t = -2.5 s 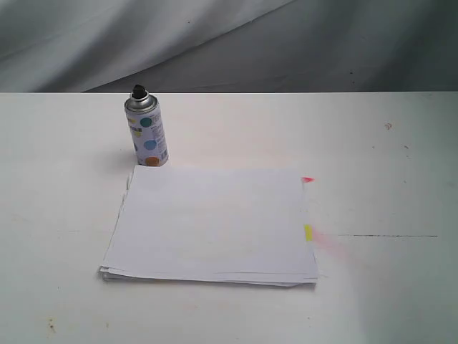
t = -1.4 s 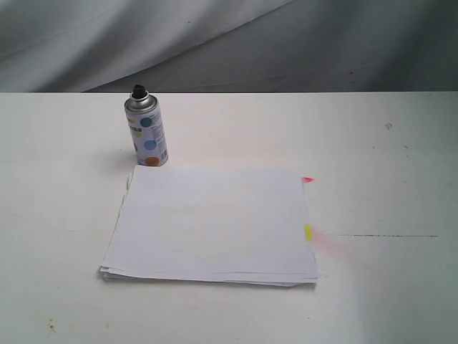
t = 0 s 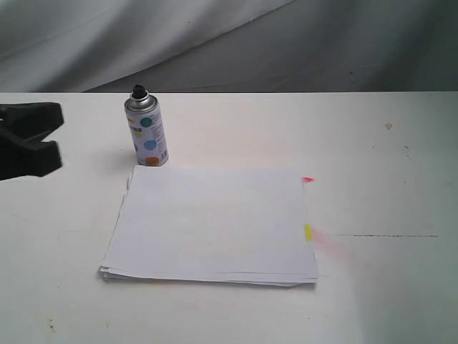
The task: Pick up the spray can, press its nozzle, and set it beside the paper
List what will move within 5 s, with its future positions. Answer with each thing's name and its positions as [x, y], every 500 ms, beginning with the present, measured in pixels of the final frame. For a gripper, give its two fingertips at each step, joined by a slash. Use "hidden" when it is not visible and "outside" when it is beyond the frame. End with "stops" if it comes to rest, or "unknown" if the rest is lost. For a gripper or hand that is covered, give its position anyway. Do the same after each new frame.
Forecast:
spray can with colored dots: [147, 129] [147, 129] [147, 129] [147, 129] [147, 129] [147, 129] [146, 129] [145, 128] [145, 128] [148, 107] [151, 82]
robot's left gripper: [60, 114]/[60, 114] [145, 149]/[145, 149] [125, 170]/[125, 170] [103, 170]/[152, 171] [100, 155]/[156, 157] [117, 148]/[169, 153] [119, 141]/[168, 144] [118, 136]/[165, 139] [124, 135]/[169, 138] [130, 130]/[161, 132] [130, 106]/[163, 116]

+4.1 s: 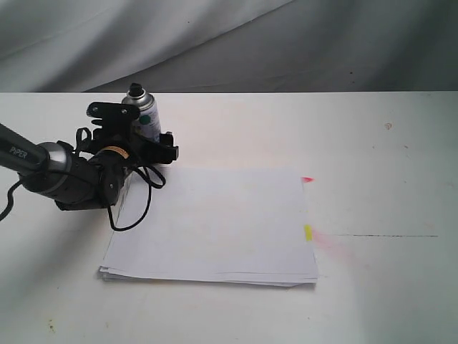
spray can with colored dots: [145, 128] [148, 102] [152, 77] [151, 76] [143, 109] [135, 142] [130, 163] [130, 164] [132, 168] [131, 170] [129, 171]
robot's left gripper: [124, 135]/[169, 138] [129, 129]/[161, 132] [127, 86]/[161, 98] [137, 95]/[176, 125] [141, 133]/[172, 168] [109, 154]/[138, 186] [114, 142]/[140, 175] [114, 151]/[137, 186] [119, 152]/[138, 188] [117, 155]/[135, 192] [116, 155]/[135, 192]
robot's right gripper: outside outside outside outside outside outside outside outside outside outside [423, 29]/[423, 29]

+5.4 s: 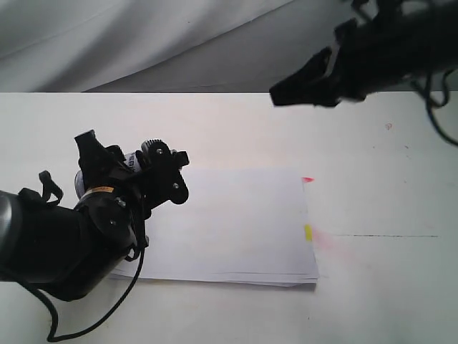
spray can with colored dots: [128, 172] [126, 173] [124, 174] [124, 174] [124, 174] [124, 174] [124, 174] [119, 175] [114, 176] stops
robot's left gripper: [114, 157]/[133, 194] [111, 160]/[131, 196] [109, 162]/[129, 198] [108, 162]/[129, 198] [108, 163]/[129, 198] [108, 162]/[129, 198] [108, 162]/[129, 198] [106, 163]/[127, 198] [101, 165]/[123, 200] stops
robot's right gripper: [271, 101]/[271, 101] [247, 161]/[247, 161] [216, 147]/[216, 147] [203, 158]/[203, 158] [184, 139]/[184, 139] [189, 160]/[189, 160] [186, 153]/[186, 153] [175, 156]/[175, 156] [171, 158]/[171, 158] [166, 158]/[166, 158] [165, 159]/[165, 159]

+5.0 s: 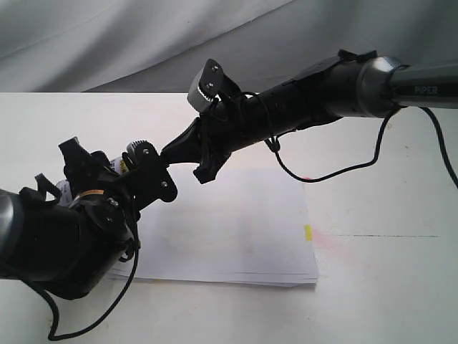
spray can with colored dots: [110, 176] [119, 175] [125, 165] [127, 140] [89, 111] [79, 116] [91, 144] [93, 146] [98, 148] stops
robot's left gripper: [99, 163]/[121, 199] [107, 160]/[127, 196] [115, 158]/[134, 194] [104, 130]/[142, 154] [52, 77]/[96, 79] [71, 117]/[108, 119] [83, 143]/[117, 143] [84, 146]/[118, 146] [80, 143]/[130, 143] [76, 126]/[131, 130] [26, 28]/[107, 51]
robot's right gripper: [165, 159]/[165, 159] [177, 154]/[177, 154] [228, 139]/[228, 139] [227, 139]/[227, 139] [228, 143]/[228, 143] [229, 144]/[229, 144] [229, 146]/[229, 146] [229, 146]/[229, 146] [229, 146]/[229, 146] [230, 123]/[230, 123] [257, 87]/[257, 87]

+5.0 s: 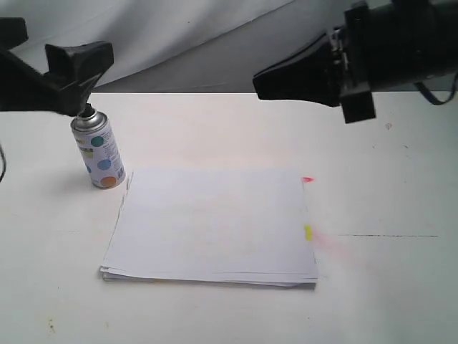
robot's left gripper: [26, 28]/[107, 51] outside/[17, 167] outside/[28, 266] [3, 219]/[3, 219] [9, 223]/[9, 223] outside outside outside stops
robot's right gripper: [257, 87]/[257, 87] [438, 139]/[438, 139] outside outside outside outside outside outside outside outside outside

